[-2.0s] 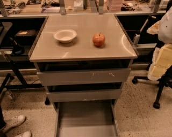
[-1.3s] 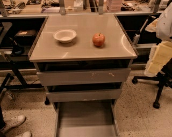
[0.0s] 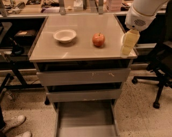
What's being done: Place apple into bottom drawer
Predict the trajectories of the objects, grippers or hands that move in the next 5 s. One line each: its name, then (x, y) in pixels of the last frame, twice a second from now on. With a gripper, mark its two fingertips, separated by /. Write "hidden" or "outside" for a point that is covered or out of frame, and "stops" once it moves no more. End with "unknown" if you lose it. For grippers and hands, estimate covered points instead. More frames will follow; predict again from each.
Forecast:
robot gripper: (124, 56)/(125, 33) (115, 51)/(118, 32) (107, 46)/(111, 31) (102, 43)/(105, 31) (99, 44)/(102, 32) (96, 45)/(100, 33) (95, 46)/(98, 34) (95, 45)/(98, 36) (96, 44)/(98, 36) (97, 44)/(99, 36) (98, 44)/(100, 36)

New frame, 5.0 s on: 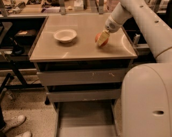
red apple: (102, 40) (109, 42) (115, 45) (114, 55) (116, 58) (119, 77) (120, 86) (118, 91) (112, 101) (106, 110) (103, 111)
robot gripper: (98, 44)/(100, 36) (104, 48)/(106, 39) (110, 51)/(111, 42) (109, 60)/(110, 51) (111, 63)/(112, 54) (113, 82)/(114, 72) (113, 92)/(114, 82) (111, 96)/(113, 87) (105, 104)/(107, 97) (99, 111)/(101, 106) (97, 112)/(99, 108)

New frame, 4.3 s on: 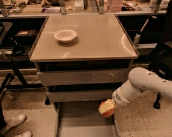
red apple: (106, 109) (104, 110) (101, 111) (99, 113) (98, 114) (96, 115) (92, 118) (90, 119) (88, 120) (88, 122) (87, 123)
robot gripper: (100, 111)/(102, 105) (98, 112)/(100, 107) (95, 112)/(97, 109) (93, 113)/(95, 110) (92, 114)/(94, 111) (90, 115)/(92, 114) (87, 117)/(88, 117) (86, 117)/(87, 118) (84, 119)/(85, 120) (83, 120)/(85, 121) (83, 121)/(84, 123)

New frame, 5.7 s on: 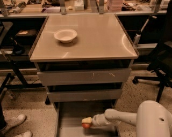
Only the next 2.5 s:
red apple: (87, 124) (84, 126) (83, 128) (83, 128) (83, 128) (84, 121)
robot gripper: (82, 121)/(84, 124) (80, 123)/(82, 126) (78, 124)/(80, 128) (79, 124)/(80, 128) (79, 124)/(81, 128) (77, 123)/(83, 128)

